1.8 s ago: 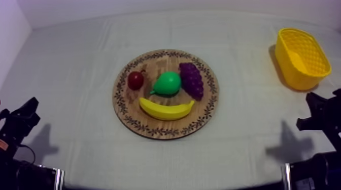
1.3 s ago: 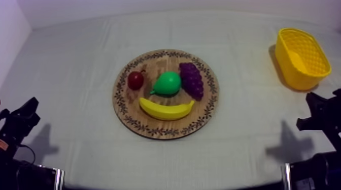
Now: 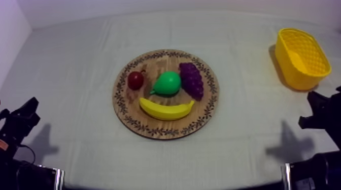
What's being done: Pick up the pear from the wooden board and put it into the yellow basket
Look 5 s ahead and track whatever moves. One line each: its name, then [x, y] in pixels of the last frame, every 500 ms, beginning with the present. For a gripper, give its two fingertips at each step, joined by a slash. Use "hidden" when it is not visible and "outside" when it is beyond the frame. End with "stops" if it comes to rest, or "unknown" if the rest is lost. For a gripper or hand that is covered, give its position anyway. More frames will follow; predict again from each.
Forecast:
green pear: [167, 84] [167, 84] [167, 84] [167, 84] [167, 84] [167, 84] [167, 84] [167, 84] [167, 84] [166, 84] [165, 76]
right gripper: [307, 96]/[311, 91] [311, 60]/[314, 55] [297, 5]/[297, 1] [247, 27]/[251, 4] [230, 50]/[230, 14] [208, 75]/[203, 42] [183, 90]/[176, 60] [173, 96]/[168, 66] [166, 100]/[162, 71] [166, 96]/[163, 72] [167, 86]/[164, 65]

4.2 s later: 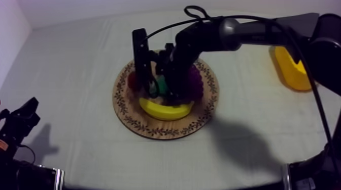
green pear: [167, 84] [166, 83] [165, 71] [220, 56] [275, 41] [317, 37] [312, 58] [305, 63] [302, 64] stops
right gripper: [166, 99]/[161, 72] [166, 94]/[164, 73] [167, 81]/[164, 60] [218, 61]/[215, 44] [268, 41]/[267, 27] [307, 32]/[306, 21] [303, 53]/[302, 42] [298, 57]/[297, 45] [297, 55]/[295, 43] [296, 42]/[295, 35] [298, 48]/[297, 43]

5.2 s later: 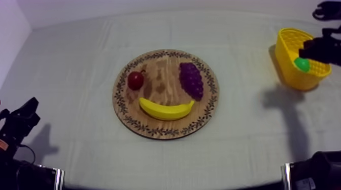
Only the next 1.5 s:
right gripper: [299, 55]/[299, 50] [302, 85]/[305, 80] [304, 96]/[307, 91] [306, 97]/[310, 92]

